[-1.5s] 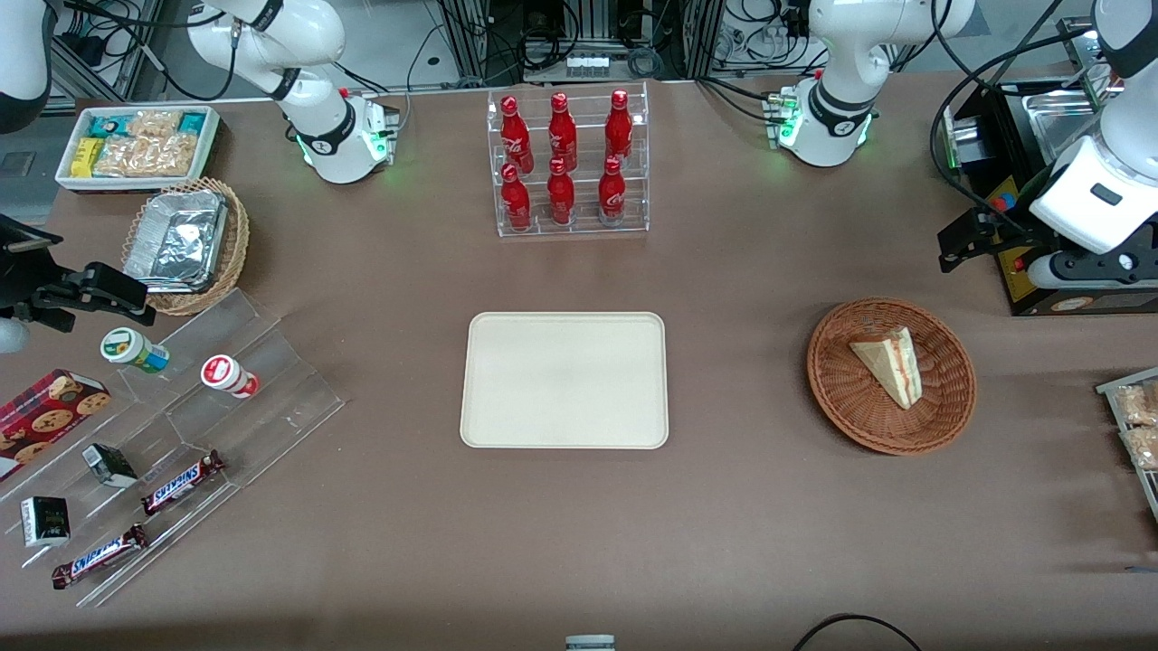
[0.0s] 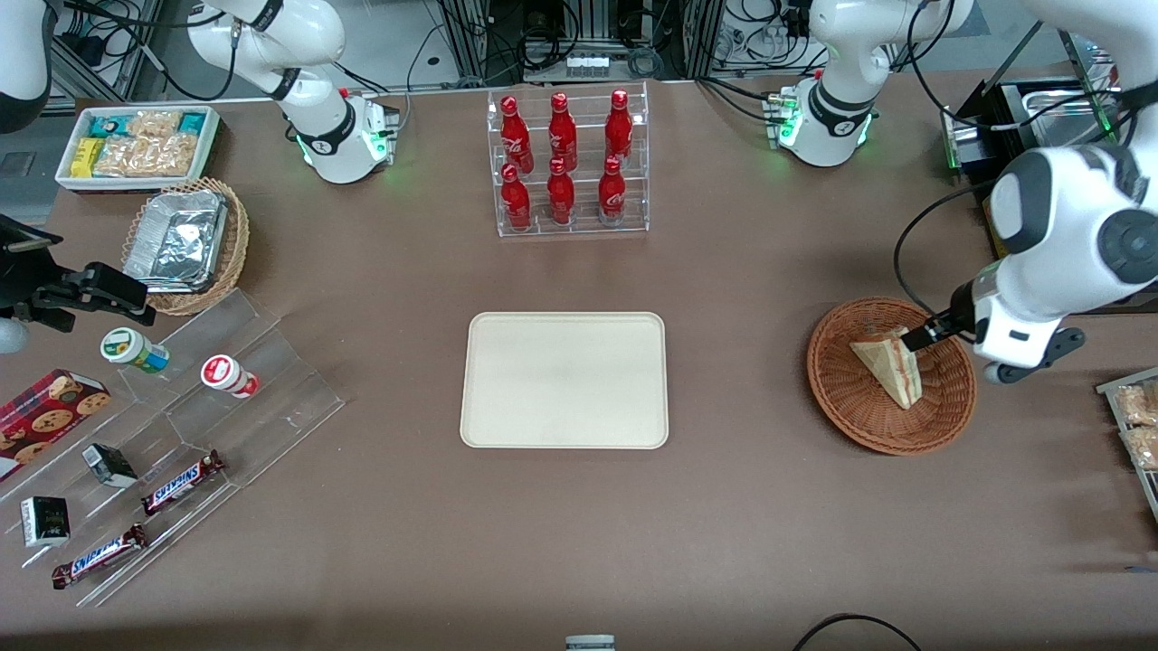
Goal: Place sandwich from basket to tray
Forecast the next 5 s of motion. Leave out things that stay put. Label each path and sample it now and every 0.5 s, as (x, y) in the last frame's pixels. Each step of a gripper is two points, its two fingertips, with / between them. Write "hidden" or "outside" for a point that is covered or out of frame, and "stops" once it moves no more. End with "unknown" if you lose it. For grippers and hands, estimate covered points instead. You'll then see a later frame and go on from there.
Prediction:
triangular sandwich: (890, 363) (890, 363) (890, 363) (901, 365) (829, 371) (784, 374) hidden hidden hidden (631, 394) (631, 394)
gripper: (909, 341)/(955, 315) (878, 363)/(917, 334) (871, 367)/(909, 341) (891, 364)/(910, 351) (840, 368)/(859, 359) (724, 369)/(745, 367) (629, 365)/(649, 366) (627, 379)/(647, 380) (619, 382)/(653, 383) (659, 380)/(716, 374) (811, 373)/(873, 353)

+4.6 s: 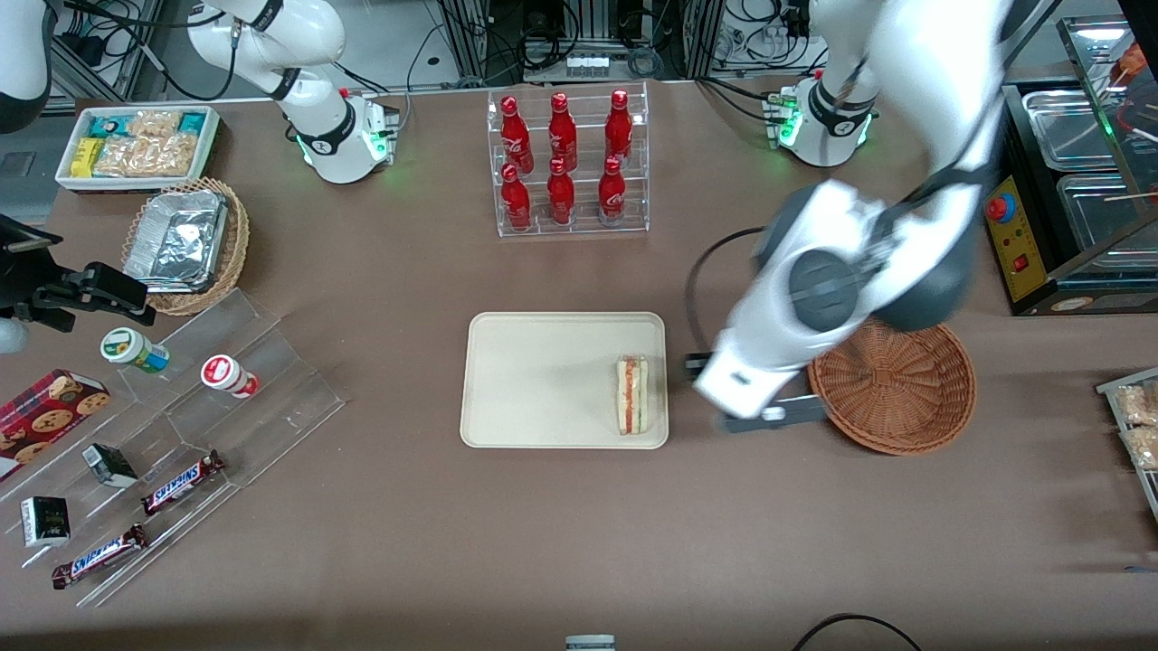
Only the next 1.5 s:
gripper: (697, 379)/(757, 369) (837, 367)/(899, 348) (896, 308)/(964, 294) (920, 282)/(991, 269)

